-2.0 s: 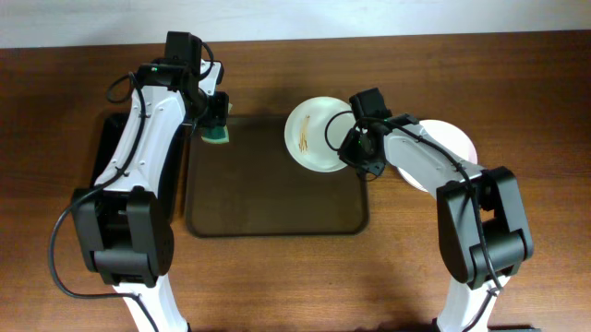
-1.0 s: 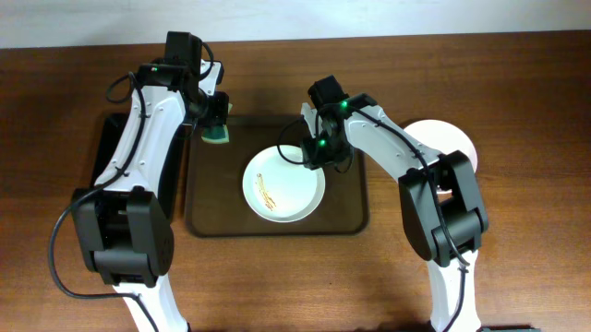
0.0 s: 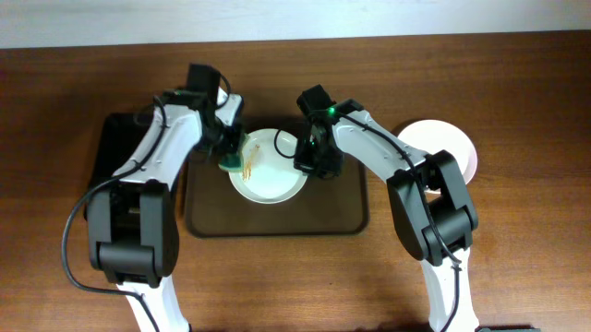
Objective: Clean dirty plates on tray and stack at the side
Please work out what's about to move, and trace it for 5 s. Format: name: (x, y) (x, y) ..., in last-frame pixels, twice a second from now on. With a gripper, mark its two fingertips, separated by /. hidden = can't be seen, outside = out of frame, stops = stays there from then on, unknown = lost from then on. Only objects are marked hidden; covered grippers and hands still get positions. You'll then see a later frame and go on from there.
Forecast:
white plate: (268, 166) (269, 167) (273, 168) (291, 169) (309, 169) (323, 170) (323, 170) (318, 169) (311, 164) (327, 155) (312, 154)
green and yellow sponge: (234, 154) (246, 153) (254, 150) (242, 137) (231, 124) (222, 114) (222, 114) (222, 114) (222, 112) stops
robot's left gripper: (235, 147)/(235, 147) (265, 147)/(265, 147) (264, 159)/(264, 159) (263, 147)/(263, 147) (246, 111)/(246, 111) (223, 110)/(223, 110) (224, 110)/(224, 110) (223, 110)/(223, 110) (223, 103)/(223, 103) stops
robot's right gripper: (307, 174)/(308, 174) (310, 171)/(310, 171) (309, 171)/(310, 171) (309, 170)/(309, 170) (309, 172)/(309, 172) (370, 164)/(370, 164) (362, 141)/(363, 141) (342, 158)/(342, 158) (330, 155)/(330, 155) (350, 150)/(350, 150) (345, 153)/(345, 153)

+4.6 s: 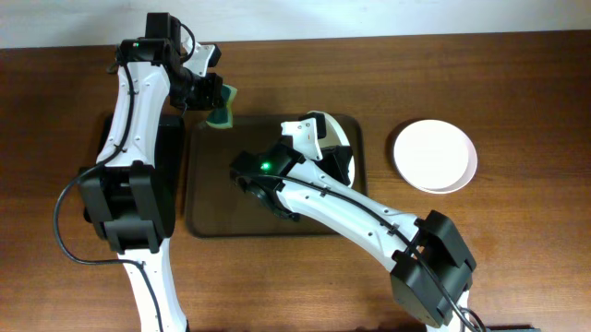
white plate: (329, 154) (309, 154) (401, 126) (429, 151) (437, 157) stops
green and yellow sponge: (222, 107) (222, 107) (231, 112) (261, 120) (271, 124) (235, 120) (160, 128) (141, 159) stops
robot's left gripper: (222, 103)/(222, 103) (222, 103)/(222, 103) (233, 108)/(233, 108) (278, 118)/(278, 118) (276, 115)/(276, 115) (241, 95)/(241, 95) (160, 100)/(160, 100) (120, 157)/(150, 148) (82, 81)/(133, 65) (87, 88)/(136, 71) (87, 88)/(136, 72)
robot's right gripper: (351, 150)/(351, 150) (348, 146)/(348, 146) (459, 137)/(459, 137) (477, 184)/(477, 184) (473, 175)/(476, 176) (450, 142)/(471, 155) (439, 141)/(465, 154) (438, 142)/(465, 155) (473, 131)/(516, 148) (488, 177)/(550, 197) (448, 175)/(504, 175)

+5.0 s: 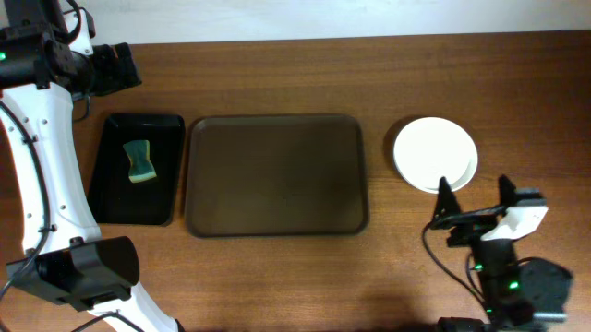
robot's left gripper: (87, 88)/(136, 72) (87, 88)/(136, 72) (87, 88)/(136, 72) (87, 88)/(137, 72) (135, 63)/(195, 60) (129, 60)/(190, 57) (128, 155)/(183, 152) (133, 204)/(187, 201) (141, 210)/(193, 212) stops
robot's right gripper: (442, 179)/(497, 177) (408, 203)/(456, 194) stops

